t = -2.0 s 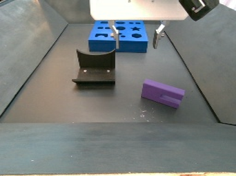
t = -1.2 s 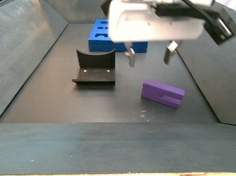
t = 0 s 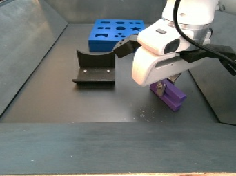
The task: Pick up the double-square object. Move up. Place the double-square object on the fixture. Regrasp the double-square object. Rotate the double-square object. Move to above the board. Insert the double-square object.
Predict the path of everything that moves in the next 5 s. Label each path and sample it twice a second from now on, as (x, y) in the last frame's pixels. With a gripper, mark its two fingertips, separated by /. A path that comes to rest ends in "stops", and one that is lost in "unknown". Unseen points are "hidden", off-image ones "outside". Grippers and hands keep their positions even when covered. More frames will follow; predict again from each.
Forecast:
purple double-square block: (168, 93) (168, 93) (166, 92) (167, 86) (168, 78) (172, 64) (178, 47) (171, 29) (152, 15) (137, 9) (124, 12)
gripper: (158, 94)/(167, 90) (159, 94)/(169, 90) (156, 93)/(166, 89) (157, 87)/(166, 83) (158, 78)/(169, 74) (161, 65)/(172, 62) (166, 49)/(177, 45) (157, 30)/(170, 29) (139, 17)/(154, 18) (125, 12)/(141, 13) (113, 15)/(128, 16)

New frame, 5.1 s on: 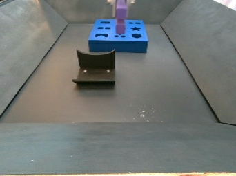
purple double-square block: (121, 13) (107, 16) (101, 18) (96, 24) (96, 42) (95, 56) (95, 58) stops
gripper: (110, 16)/(125, 17) (99, 17)/(113, 18) (90, 16)/(104, 16) (89, 22)/(103, 22) (90, 47)/(102, 47) (89, 57)/(101, 57) (81, 55)/(107, 55) (77, 38)/(106, 38) (75, 22)/(106, 21) (77, 5)/(108, 3) (77, 7)/(108, 4)

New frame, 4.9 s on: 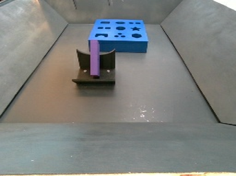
purple double-square block: (95, 58) (95, 58) (95, 58) (95, 58) (95, 58) (95, 58) (95, 58) (95, 58) (96, 58) (104, 49) (119, 32)
gripper: (77, 6)/(108, 4) (77, 8)/(108, 4) (77, 7)/(109, 5) (77, 6)/(110, 4) (77, 5)/(110, 3) (79, 13)/(111, 10) (83, 36)/(112, 34) (84, 52)/(111, 50) (89, 60)/(105, 58) (99, 51)/(112, 50) (114, 33)/(128, 32)

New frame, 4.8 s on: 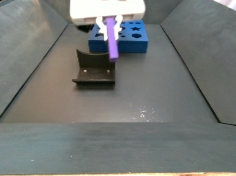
purple double-square block: (112, 39) (129, 21) (154, 2) (160, 2) (165, 1) stops
gripper: (107, 41)/(121, 40) (125, 19)/(139, 18) outside outside outside outside outside outside/(173, 0) outside/(172, 1) outside/(171, 1) outside/(169, 1)

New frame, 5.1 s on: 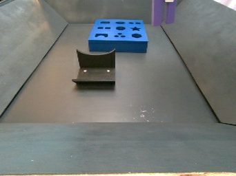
purple double-square block: (166, 3) (163, 15) (160, 28) (157, 41) (154, 54) (159, 60) stops
gripper: outside/(169, 1) (163, 4)/(167, 8) (159, 25)/(162, 29) (155, 40)/(159, 45) (153, 52)/(156, 58) (151, 49)/(157, 62) (154, 34)/(161, 46) (153, 29)/(166, 41) (149, 30)/(171, 40) (146, 31)/(173, 39) (144, 33)/(174, 37)

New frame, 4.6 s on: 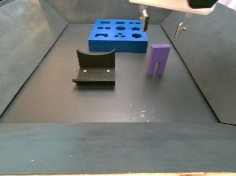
purple double-square block: (159, 60) (159, 60) (159, 60) (159, 60) (158, 59) (158, 56) (164, 42) (170, 22) hidden hidden hidden
gripper: (146, 31)/(174, 38) (144, 33)/(174, 36) (145, 35)/(174, 36) (143, 46)/(171, 47) (147, 57)/(163, 58) (151, 54)/(164, 54) (155, 40)/(170, 40) (160, 20)/(176, 20) outside outside outside

